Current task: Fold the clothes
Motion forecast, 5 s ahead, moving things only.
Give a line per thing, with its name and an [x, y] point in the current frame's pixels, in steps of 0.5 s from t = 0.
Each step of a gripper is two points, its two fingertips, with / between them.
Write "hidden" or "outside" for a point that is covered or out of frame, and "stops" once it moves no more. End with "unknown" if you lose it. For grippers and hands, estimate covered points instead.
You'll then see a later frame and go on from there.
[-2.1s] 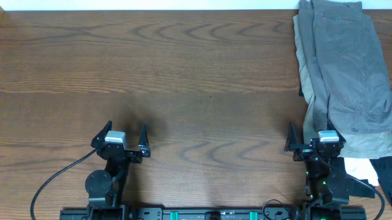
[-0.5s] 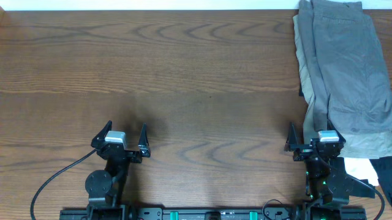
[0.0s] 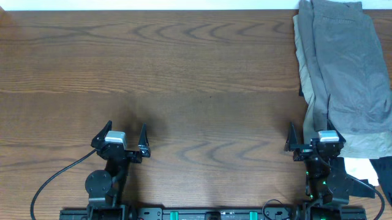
grey shorts: [347, 72] [347, 72] [347, 72] [347, 72] [347, 72] [347, 72] [347, 72] [347, 72] [346, 71] [341, 66] [293, 67]
robot's left gripper: [113, 122]/[145, 125] [113, 122]/[145, 125] [112, 122]/[144, 124] [110, 103]/[143, 106] [120, 67]/[151, 67] [131, 62]/[158, 61] [133, 63]/[160, 62] [144, 63]/[172, 66] [144, 63]/[172, 66] [143, 59]/[171, 61] [107, 60]/[138, 57]
robot's right gripper: [291, 122]/[326, 120] [291, 122]/[326, 120] [294, 117]/[331, 114] [300, 88]/[340, 81] [295, 19]/[329, 11] outside [311, 11]/[333, 10] [314, 31]/[329, 32] [319, 35]/[323, 36] [327, 13]/[327, 13] [219, 15]/[219, 15]

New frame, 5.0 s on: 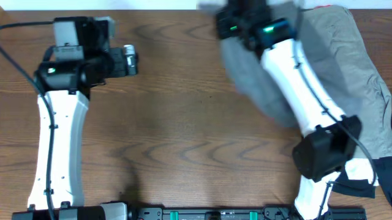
grey shorts: [288, 67] [249, 83] [243, 84] [243, 84] [243, 84] [243, 84] [238, 82] [224, 76] [215, 73] stops
robot's left gripper: [105, 61]/[135, 58] [80, 71]/[111, 63] [102, 76]/[129, 68] [142, 91]/[167, 89] [163, 73]/[167, 73] [169, 69]/[171, 69] [161, 51]/[162, 52] [137, 42]/[142, 43] [118, 50]/[138, 46] [140, 107]/[158, 104] [157, 105]/[174, 105]
robot's right gripper: [213, 17]/[213, 17] [151, 61]/[161, 54] [217, 36]/[238, 30] [239, 46]/[263, 40] [247, 48]/[253, 47] [247, 49]/[253, 47] [247, 49]/[254, 47] [246, 49]/[255, 47] [244, 49]/[256, 47] [242, 52]/[255, 48] [242, 53]/[256, 49]

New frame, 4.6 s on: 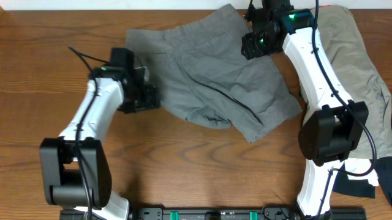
grey shorts: [215, 73] [215, 73] [215, 73] [215, 73] [215, 73] [215, 73] [214, 74] [205, 78] [191, 84] stops
robot's left gripper: [144, 107]/[161, 104] [157, 104]/[174, 104] [166, 101]/[167, 101] [162, 86]/[162, 86] [145, 88]/[157, 86] [124, 90]/[139, 85] [125, 93]/[139, 88] [123, 98]/[138, 93] [124, 102]/[139, 96] [147, 91]/[162, 88] [146, 80]/[160, 78]
robot's right gripper: [242, 52]/[255, 48] [242, 53]/[256, 49] [242, 53]/[256, 50] [244, 59]/[256, 56] [225, 91]/[237, 86] [206, 125]/[216, 114] [215, 125]/[215, 125] [177, 106]/[177, 106] [189, 61]/[189, 61] [188, 62]/[190, 61] [187, 82]/[201, 74]

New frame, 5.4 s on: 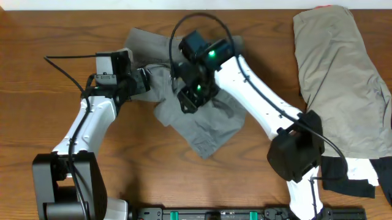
grey shorts: [193, 84] [193, 84] [195, 85] [201, 79] [203, 76] [202, 76] [202, 76] [202, 76] [201, 76] [192, 88] [188, 94]
robot's left gripper: [134, 81]/[148, 77] [129, 82]/[143, 77] [129, 85]/[143, 80] [130, 89]/[144, 84] [154, 109]/[166, 109] [177, 106]/[191, 115] [176, 94]/[190, 101] [180, 103]/[180, 103] [160, 110]/[161, 110] [146, 150]/[151, 150] [142, 138]/[166, 133]
robot's right gripper: [184, 111]/[196, 102] [164, 111]/[182, 96] [184, 115]/[184, 115] [231, 100]/[231, 100] [235, 93]/[241, 91] [231, 92]/[239, 90] [230, 92]/[239, 90] [230, 92]/[239, 89] [230, 93]/[239, 90] [230, 95]/[239, 93] [230, 91]/[241, 88]

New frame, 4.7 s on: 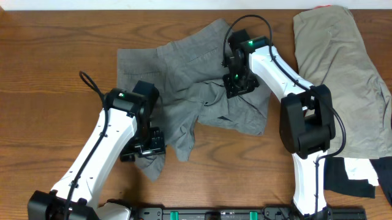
grey shorts: [187, 94] [188, 94] [188, 95] [189, 95] [197, 97] [204, 100] [204, 100] [205, 91] [205, 89] [196, 92] [180, 96]
robot's left gripper: [136, 160]/[159, 156] [141, 113]/[165, 107] [121, 88]/[143, 81] [124, 84]/[145, 78] [128, 85]/[148, 80] [124, 91]/[147, 88] [111, 82]/[139, 77] [114, 69]/[144, 64] [122, 70]/[145, 68] [109, 84]/[131, 79] [87, 124]/[106, 105]
robot's right gripper: [228, 96]/[237, 94] [235, 94]/[246, 91] [241, 110]/[241, 110] [255, 126]/[256, 126] [275, 124]/[279, 125] [244, 79]/[260, 77] [240, 98]/[244, 97] [239, 71]/[247, 69] [244, 77]/[260, 72] [241, 65]/[258, 60] [234, 74]/[247, 70]

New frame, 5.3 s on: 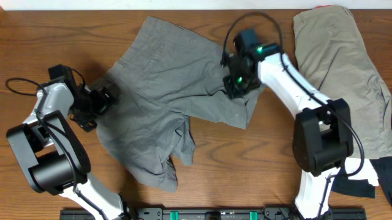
grey shorts: [170, 99] [169, 99] [171, 87] [182, 84] [183, 84] [183, 84] [191, 83] [203, 80] stops
robot's left gripper: [101, 124]/[119, 103] [81, 102]/[104, 82] [73, 101]/[98, 83] [85, 105]/[111, 89] [95, 105]/[123, 93] [95, 103]/[123, 92] [94, 101]/[122, 90] [91, 102]/[120, 91] [103, 113]/[132, 105] [108, 119]/[136, 112] [118, 120]/[140, 115]
robot's right gripper: [229, 96]/[229, 96] [234, 108]/[234, 108] [249, 71]/[249, 71] [250, 62]/[270, 61] [241, 101]/[254, 101] [226, 124]/[233, 123] [253, 100]/[253, 100] [267, 91]/[280, 90] [255, 108]/[266, 109] [249, 128]/[263, 127] [248, 135]/[259, 134]

